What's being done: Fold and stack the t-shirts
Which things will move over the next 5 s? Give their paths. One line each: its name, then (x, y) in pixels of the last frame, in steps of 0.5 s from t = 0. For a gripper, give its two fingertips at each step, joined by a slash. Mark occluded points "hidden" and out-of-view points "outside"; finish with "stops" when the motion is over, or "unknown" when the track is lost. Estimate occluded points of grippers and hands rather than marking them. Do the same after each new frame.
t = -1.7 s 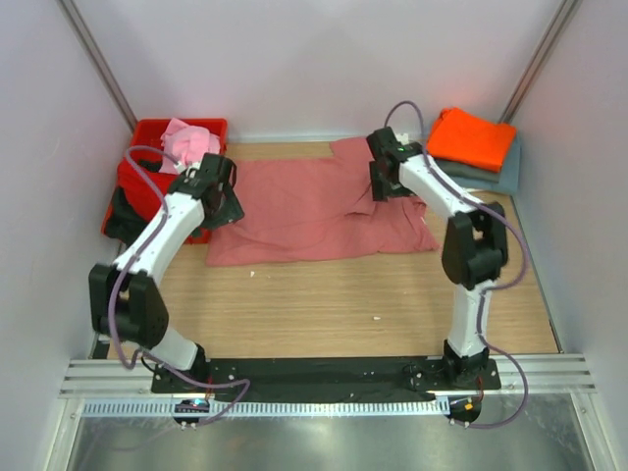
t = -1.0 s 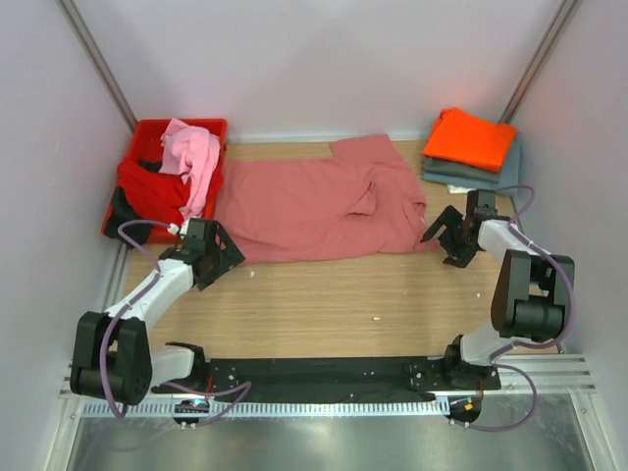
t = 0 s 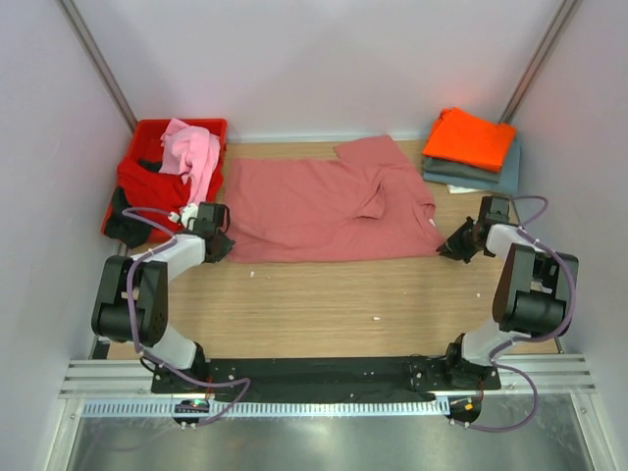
dusty rose t-shirt: (333, 207) (339, 225) (340, 241) stops
robot's left gripper: (224, 252)/(224, 252) (225, 272)/(226, 272) (212, 291)/(227, 274) (239, 269)/(253, 261) (242, 268)/(262, 262) (212, 259)/(240, 254) (211, 262)/(239, 257) (214, 263)/(242, 259) stops
robot's right gripper: (440, 251)/(441, 252) (457, 270)/(458, 271) (458, 263)/(476, 291) (416, 229)/(434, 244) (388, 244)/(405, 254) (372, 220)/(390, 230) (355, 169)/(377, 180) (387, 194)/(412, 204) (409, 243)/(409, 243) (395, 246)/(395, 246) (373, 230)/(373, 230)

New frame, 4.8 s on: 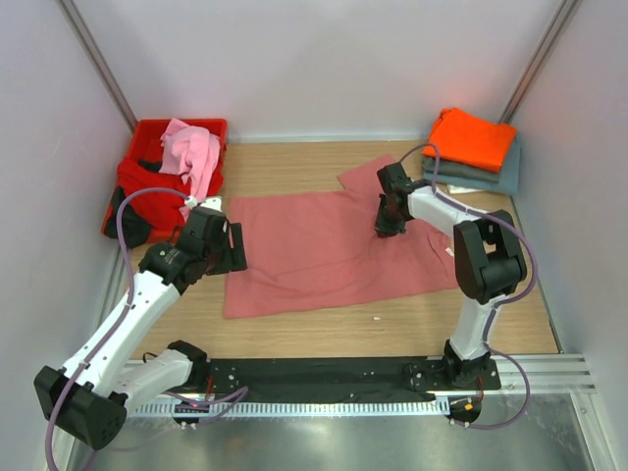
robot's left gripper: (217, 264)/(244, 260) (217, 264)/(244, 260) (217, 264)/(244, 260) (219, 266)/(246, 262) (220, 267)/(246, 264) (220, 267)/(246, 264) (219, 267)/(245, 264) (228, 240)/(252, 234) (241, 197)/(261, 191) (230, 204)/(247, 198) (226, 204)/(246, 197)
robot's right gripper: (381, 236)/(381, 236) (372, 234)/(372, 234) (355, 164)/(377, 169) (379, 163)/(400, 171) (375, 151)/(400, 157) (379, 157)/(390, 158) (388, 163)/(388, 163) (408, 162)/(408, 162) (422, 173)/(422, 173) (428, 178)/(428, 178) (426, 180)/(426, 180)

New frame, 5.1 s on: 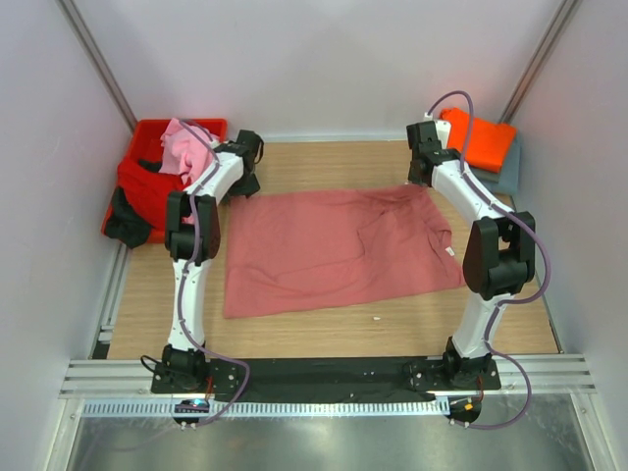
dusty rose t-shirt: (341, 249) (341, 249) (341, 249) (341, 252) (343, 260) (344, 262) stops
robot's left gripper: (226, 203)/(246, 196) (231, 200)/(242, 195) (236, 199)/(236, 199) (237, 209)/(237, 208) (234, 222)/(234, 222) (234, 230)/(234, 230) (231, 242)/(231, 242) (203, 251)/(234, 244) (233, 247)/(258, 242) (237, 262)/(252, 259) (234, 254)/(235, 254)
robot's right gripper: (425, 180)/(425, 180) (424, 179)/(425, 179) (426, 180)/(426, 180) (428, 174)/(428, 174) (440, 197)/(440, 197) (448, 212)/(449, 212) (455, 224)/(456, 224) (454, 239)/(482, 253) (432, 230)/(455, 241) (421, 236)/(443, 245) (422, 237)/(443, 246)

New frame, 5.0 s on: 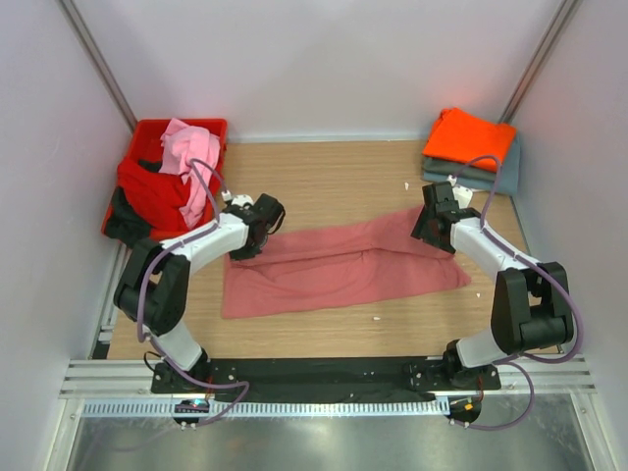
dusty rose t-shirt: (343, 266) (340, 267) (339, 266) (337, 258) (339, 255) (334, 257) stops
robot's left gripper: (235, 257)/(236, 257) (214, 269)/(227, 267) (234, 250)/(245, 248) (247, 269)/(256, 267) (308, 323)/(319, 323) (296, 314)/(331, 315) (253, 307)/(288, 306) (269, 334)/(295, 332) (280, 339)/(305, 335) (282, 339)/(306, 336) (288, 340)/(308, 337)
robot's right gripper: (422, 237)/(443, 246) (422, 238)/(443, 246) (411, 250)/(429, 258) (397, 223)/(414, 229) (334, 169)/(355, 174) (308, 165)/(328, 170) (364, 160)/(395, 167) (387, 306)/(410, 314) (383, 339)/(401, 344) (371, 339)/(395, 340) (373, 352)/(391, 354)

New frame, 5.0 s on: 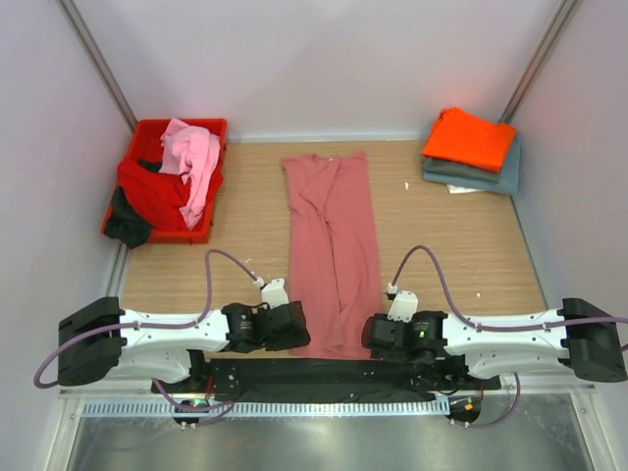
dusty rose t-shirt: (334, 257) (333, 258) (330, 237) (330, 226) (330, 218) (330, 216) (329, 216) (329, 216) (334, 223) (342, 233) (343, 235)
robot's left gripper: (289, 341)/(308, 337) (298, 346)/(298, 346) (292, 312)/(292, 312) (289, 259)/(289, 259) (290, 234)/(291, 234) (290, 226)/(291, 226) (273, 198)/(293, 195) (266, 211)/(287, 209) (276, 234)/(295, 235) (289, 226)/(307, 228) (273, 215)/(295, 216)
robot's right gripper: (373, 352)/(391, 354) (382, 350)/(382, 350) (378, 292)/(378, 292) (374, 247)/(375, 247) (372, 218)/(373, 218) (369, 215)/(370, 215) (351, 185)/(376, 189) (362, 226)/(379, 229) (373, 268)/(375, 268) (384, 284)/(386, 285) (366, 233)/(385, 236)

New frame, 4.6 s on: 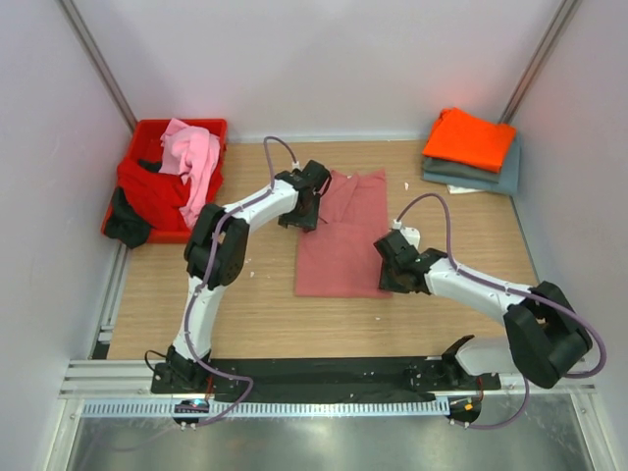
dusty rose t-shirt: (343, 235) (343, 235) (343, 235) (343, 235) (343, 235) (343, 235) (336, 246) (332, 256) (330, 234) (330, 228) (337, 219)
robot's left gripper: (289, 227)/(306, 229) (269, 215)/(292, 215) (263, 284)/(285, 283) (274, 293)/(294, 290) (282, 290)/(300, 286) (300, 284)/(307, 282) (305, 300)/(305, 300) (290, 298)/(291, 298) (282, 243)/(282, 243) (286, 212)/(288, 211) (252, 208)/(274, 198)
robot's right gripper: (384, 284)/(393, 285) (363, 228)/(377, 230) (374, 236)/(381, 237) (381, 235)/(412, 241) (377, 291)/(405, 300) (376, 288)/(389, 292) (386, 293)/(387, 294) (379, 297)/(380, 297) (377, 239)/(378, 240) (378, 207)/(379, 207) (376, 157)/(403, 168)

